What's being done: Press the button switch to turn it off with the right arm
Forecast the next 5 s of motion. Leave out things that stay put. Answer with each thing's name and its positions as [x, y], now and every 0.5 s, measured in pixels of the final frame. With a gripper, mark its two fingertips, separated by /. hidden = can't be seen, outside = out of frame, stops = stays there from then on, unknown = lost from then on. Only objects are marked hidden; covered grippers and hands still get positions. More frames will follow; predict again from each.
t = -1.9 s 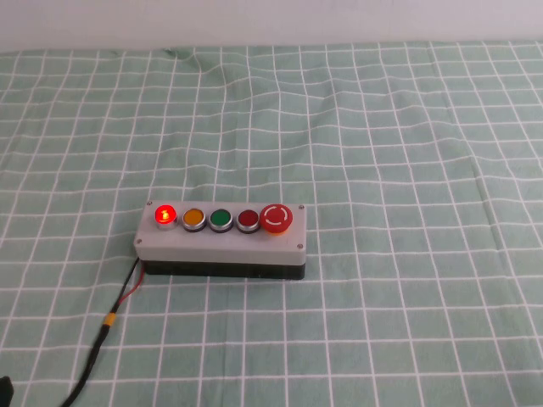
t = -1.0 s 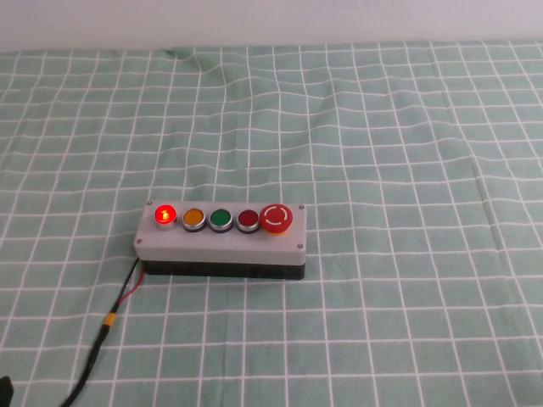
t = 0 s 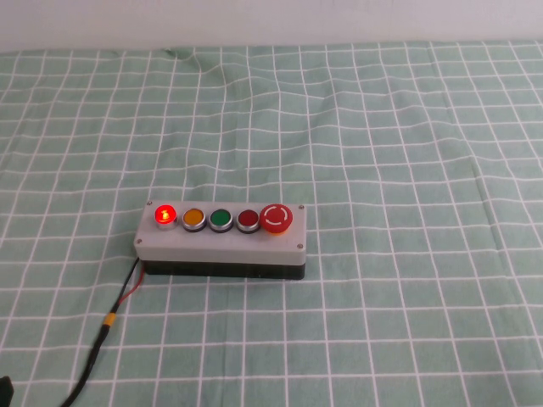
right gripper: outside outside outside outside outside outside outside [303, 124]/[307, 117] [192, 154]/[195, 147] [167, 203]/[170, 198] [223, 190]/[227, 184]

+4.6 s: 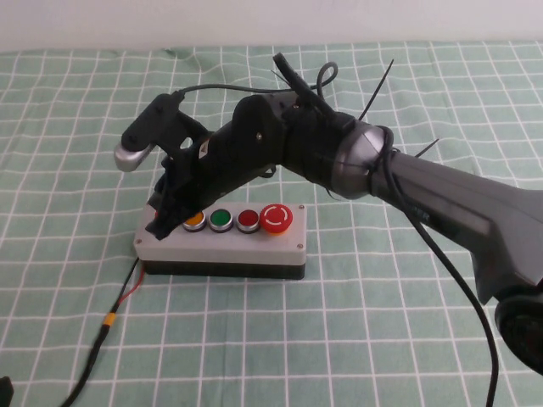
right gripper: [162, 213]/[165, 208] [238, 185]/[242, 177] [315, 157]/[320, 147] [391, 145]/[397, 134] [464, 198]/[472, 187] [524, 239]/[532, 228] [524, 234]/[532, 223] outside outside outside outside

